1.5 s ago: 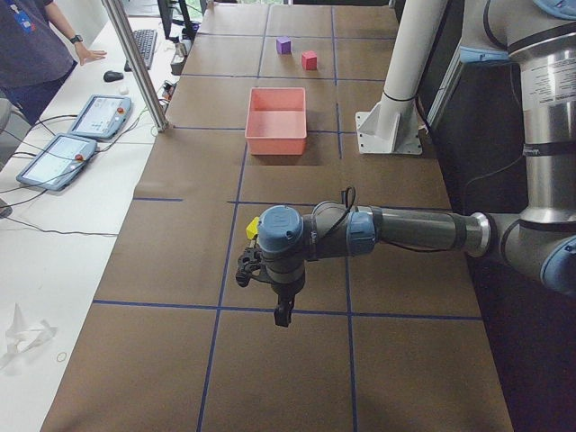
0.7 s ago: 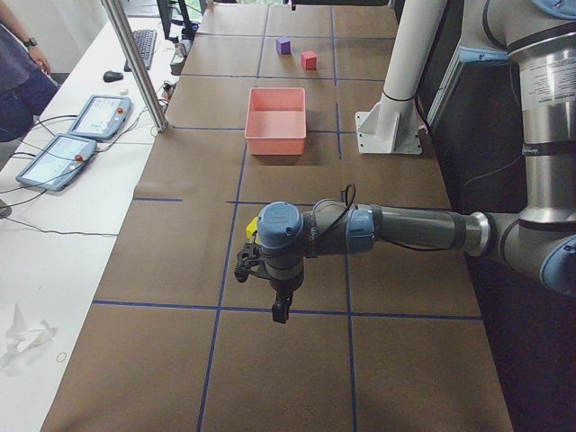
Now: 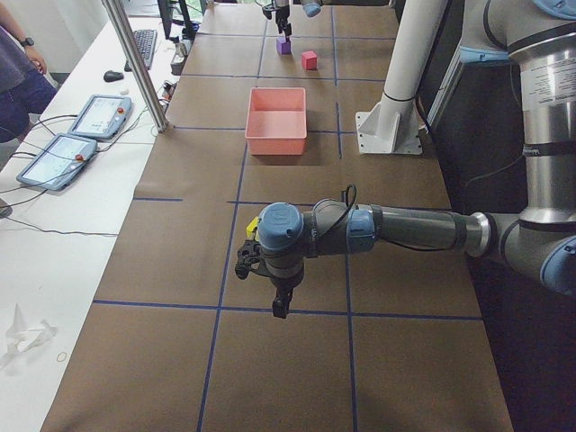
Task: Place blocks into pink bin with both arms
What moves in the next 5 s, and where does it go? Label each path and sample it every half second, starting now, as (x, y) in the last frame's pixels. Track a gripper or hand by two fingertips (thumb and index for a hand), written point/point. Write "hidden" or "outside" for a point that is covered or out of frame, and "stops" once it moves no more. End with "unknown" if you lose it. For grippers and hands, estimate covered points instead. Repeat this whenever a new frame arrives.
purple block: (284, 45) (280, 45) (277, 44) (273, 52) (274, 67) (283, 88) (263, 120) (265, 123) stops
person's hand with wristwatch: (35, 68)/(42, 75) (34, 68)/(42, 75) (34, 68)/(41, 75) (34, 69)/(41, 76) (32, 67)/(39, 74) (23, 57)/(30, 65) outside outside outside outside outside
robot's left gripper: (285, 311)/(293, 278) (284, 311)/(293, 278) (284, 311)/(293, 278) (284, 310)/(293, 278) (264, 299)/(278, 269) (255, 285)/(273, 258) (251, 260)/(270, 237) (242, 240)/(258, 219) (249, 236)/(262, 216) (253, 243)/(265, 224) (254, 239)/(264, 223)
robot's right gripper: (290, 44)/(283, 36) (291, 51)/(285, 44) (284, 52)/(280, 47) (275, 55)/(273, 50) (275, 72)/(276, 67) (284, 95)/(287, 87) (284, 96)/(287, 84) (273, 75)/(274, 64) (269, 58)/(269, 48) stops

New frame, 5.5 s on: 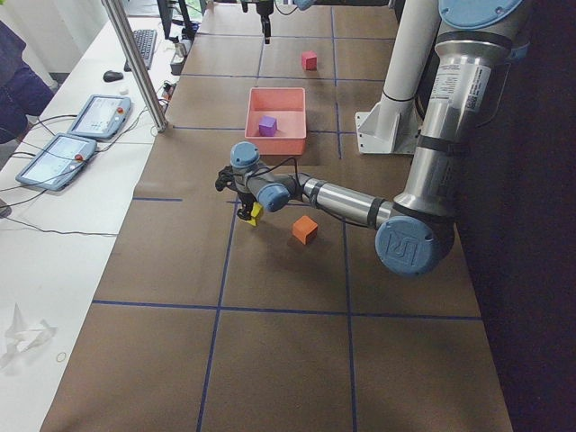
red block: (309, 60) (309, 60) hidden hidden hidden hidden hidden hidden hidden hidden (291, 80)
yellow block: (252, 212) (247, 158) (254, 139) (268, 136) (283, 134) stops
robot's left gripper: (249, 219)/(256, 207) (240, 167)/(243, 156) (265, 122)/(266, 112) (286, 118)/(286, 105) (287, 118)/(288, 102) (288, 118)/(288, 102) (288, 118)/(289, 102) (289, 122)/(291, 106) (282, 137)/(290, 122) (281, 160)/(296, 147) (286, 184)/(305, 171)
robot's right gripper: (269, 44)/(266, 34) (283, 27)/(278, 18) (299, 24)/(293, 16) (308, 32)/(301, 24) (311, 48)/(305, 41) (312, 58)/(307, 49) (314, 64)/(309, 56) (313, 65)/(310, 60) (302, 68)/(300, 62) (294, 71)/(295, 64) (291, 89)/(295, 80)

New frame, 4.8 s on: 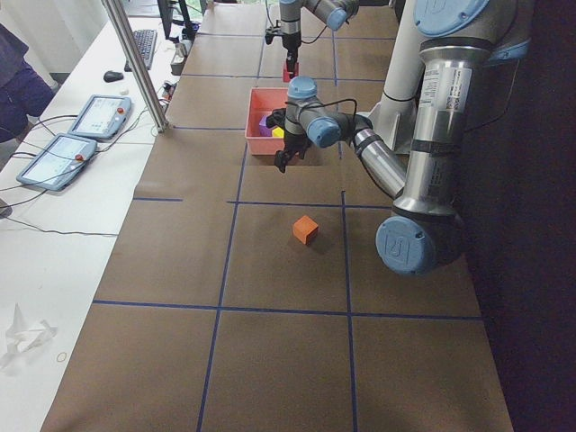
red block: (291, 72) (292, 97) (292, 114) stops
orange block: (305, 229) (305, 229) (305, 230) (305, 231) (304, 232) (304, 226) (303, 208) (287, 157) (277, 120) (278, 114) (279, 108)
robot's left gripper: (284, 176)/(301, 163) (291, 201)/(308, 187) (294, 222)/(308, 205) (296, 232)/(310, 214) (298, 240)/(311, 222) (300, 239)/(309, 226) (301, 213)/(308, 202) (279, 155)/(284, 144) (271, 106)/(273, 96) (273, 89)/(273, 81) (273, 93)/(273, 79)
robot's right gripper: (292, 82)/(295, 75) (291, 95)/(295, 83) (289, 84)/(292, 73) (289, 81)/(291, 69) (290, 78)/(292, 66) (283, 65)/(283, 53) (274, 35)/(271, 25) (283, 7)/outside outside stops

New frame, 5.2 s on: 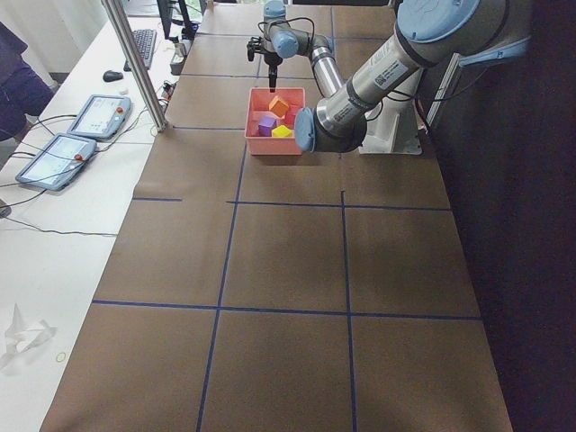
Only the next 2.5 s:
robot's left gripper: (273, 94)/(274, 80) (259, 124)/(265, 109) (218, 181)/(233, 164) (223, 254)/(238, 229) (251, 299)/(264, 269) (264, 313)/(275, 282)

